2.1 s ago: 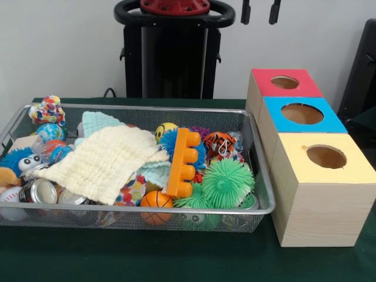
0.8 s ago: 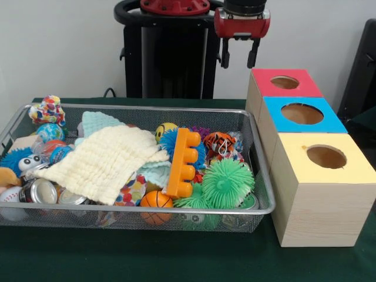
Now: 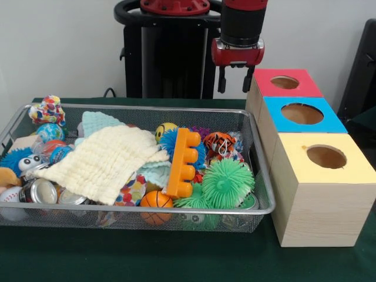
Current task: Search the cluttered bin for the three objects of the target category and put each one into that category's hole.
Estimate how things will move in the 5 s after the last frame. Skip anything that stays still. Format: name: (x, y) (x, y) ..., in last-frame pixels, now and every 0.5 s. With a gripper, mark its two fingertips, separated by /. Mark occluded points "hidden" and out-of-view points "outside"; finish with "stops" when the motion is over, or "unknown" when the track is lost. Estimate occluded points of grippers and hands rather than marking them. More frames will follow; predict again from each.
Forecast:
tiger-striped toy: (219, 143) (219, 143) (219, 143) (219, 143) (219, 143) (219, 143) (219, 144) (218, 145) (216, 145) (214, 145) (210, 144)
gripper: (241, 90)/(223, 91) (239, 95)/(222, 96) (239, 104)/(221, 106) (240, 115)/(221, 116) (242, 125)/(223, 125) (246, 132)/(226, 133) (256, 139)/(236, 141) (252, 144)/(233, 145) (249, 144)/(230, 145) (246, 145)/(227, 146) (238, 149)/(219, 150)

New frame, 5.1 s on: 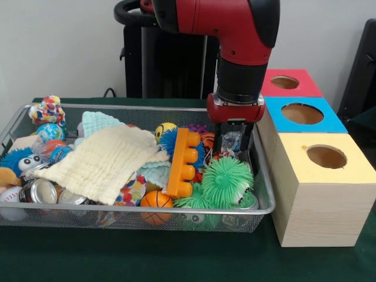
crumpled polka-dot paper: (222, 163) (222, 165) (223, 167) (223, 167) (223, 167) (223, 167) (223, 167) hidden (230, 160) (232, 149) (229, 136)
orange building block: (183, 163) (183, 163) (184, 164) (185, 164) (185, 164) (185, 164) (189, 164) (195, 166) (193, 166) (191, 165) (188, 162)
blue spiky puffer toy: (183, 149) (183, 149) (183, 148) (184, 147) (184, 147) (184, 147) (186, 147) (192, 147) stops
tiger-striped toy: (209, 143) (210, 143) (212, 142) (213, 143) (213, 143) (213, 143) (215, 143) (217, 143) (220, 141) (221, 141) hidden
gripper: (238, 149)/(219, 150) (238, 153)/(219, 155) (238, 159)/(220, 161) (238, 159)/(219, 161) (238, 159)/(219, 161) (238, 160)/(219, 161) (229, 161)/(229, 161) (231, 161)/(231, 161) (230, 152)/(230, 152) (225, 139)/(225, 139) (225, 126)/(225, 126)

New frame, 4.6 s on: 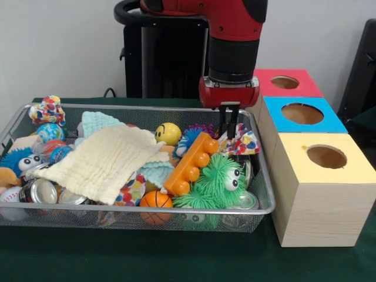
crumpled polka-dot paper: (233, 146) (229, 134) (226, 114) (223, 96) (233, 85) (244, 77) (272, 70) (310, 69) (333, 82) (325, 95) (319, 107)
tiger-striped toy: (222, 141) hidden hidden (231, 147) stops
gripper: (225, 138)/(225, 138) (224, 123)/(224, 123) (222, 98)/(222, 98) (229, 73)/(229, 73) (236, 62)/(236, 62) (247, 52)/(247, 52) (280, 41)/(280, 41) (323, 39)/(323, 39) (347, 52)/(347, 52) (333, 67)/(333, 67) (326, 77)/(326, 77)

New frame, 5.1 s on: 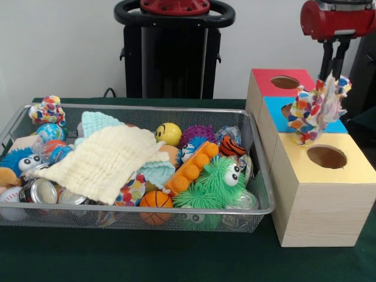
crumpled polka-dot paper: (318, 109) (332, 122) (337, 132) (339, 139) (338, 140) (339, 136) (339, 133) (339, 133) (340, 143) (340, 152) (340, 156)
gripper: (327, 79)/(327, 79) (344, 98)/(344, 98) (346, 112)/(346, 112) (337, 121)/(337, 121) (324, 124)/(324, 124) (316, 134)/(316, 134) (315, 139)/(315, 139) (315, 139)/(315, 139) (318, 152)/(318, 152) (317, 168)/(317, 168) (313, 177)/(313, 177)

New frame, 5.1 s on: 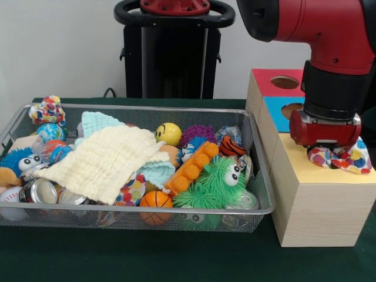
gripper: (311, 179)/(311, 179) (311, 180)/(311, 180) (311, 180)/(311, 180) (311, 180)/(311, 180) (317, 180)/(310, 180) (318, 180)/(310, 180) (313, 180)/(313, 180) (313, 180)/(313, 180) (313, 179)/(313, 179) (319, 159)/(319, 159) (327, 147)/(327, 147)

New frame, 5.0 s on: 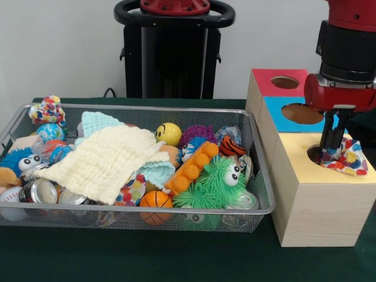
gripper: (326, 147)/(326, 147) (327, 147)/(327, 147) (330, 151)/(330, 151) (332, 148)/(332, 148) (333, 148)/(333, 148) (334, 145)/(334, 145) (339, 139)/(339, 139) (346, 136)/(346, 136) (347, 136)/(345, 136) (357, 137)/(335, 137) (358, 138)/(336, 138)

